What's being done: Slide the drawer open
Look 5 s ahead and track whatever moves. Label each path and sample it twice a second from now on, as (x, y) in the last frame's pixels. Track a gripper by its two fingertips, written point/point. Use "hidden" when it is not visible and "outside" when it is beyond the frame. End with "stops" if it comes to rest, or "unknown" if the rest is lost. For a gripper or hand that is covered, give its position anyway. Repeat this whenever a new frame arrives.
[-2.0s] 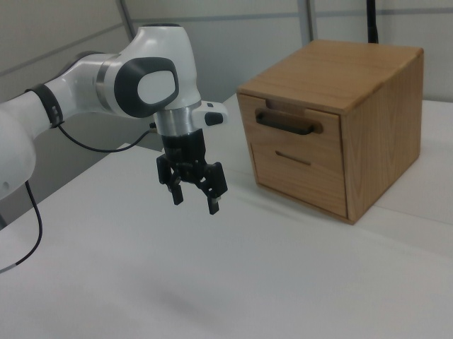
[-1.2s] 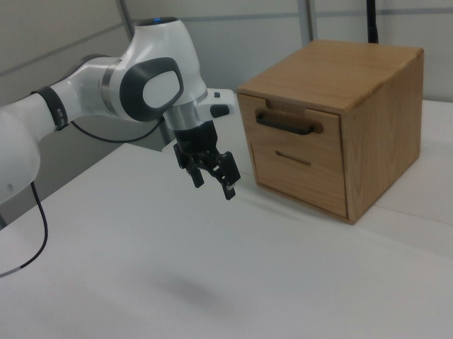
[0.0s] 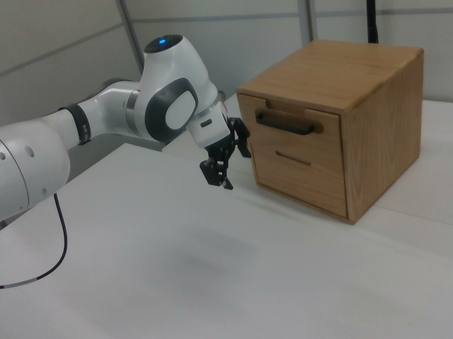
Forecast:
wooden drawer with black handle: (294, 133) (294, 133) (294, 133) (294, 133) (294, 133) (287, 137) (281, 142) (273, 148) (267, 153) (262, 157) (259, 160)
gripper: (233, 189)/(251, 160) (259, 165)/(271, 131) (272, 151)/(281, 117) (286, 134)/(289, 118) (287, 131)/(288, 125) (280, 136)/(281, 129) (264, 147)/(266, 141) (251, 157)/(252, 151) (237, 167)/(240, 160) (214, 183)/(218, 177) (201, 184)/(205, 178)

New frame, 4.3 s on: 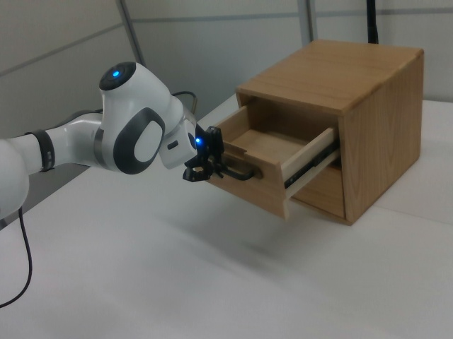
wooden drawer with black handle: (263, 156) (260, 159) (258, 162) (255, 165) stops
gripper: (223, 177)/(226, 171) (208, 183)/(211, 177) (194, 185)/(198, 180) (185, 180)/(197, 163) (173, 204)/(181, 176) (184, 206)/(172, 186) (193, 210)/(170, 195) (201, 214)/(176, 200) (202, 213)/(174, 202) (196, 223)/(168, 212) (196, 224)/(167, 213)

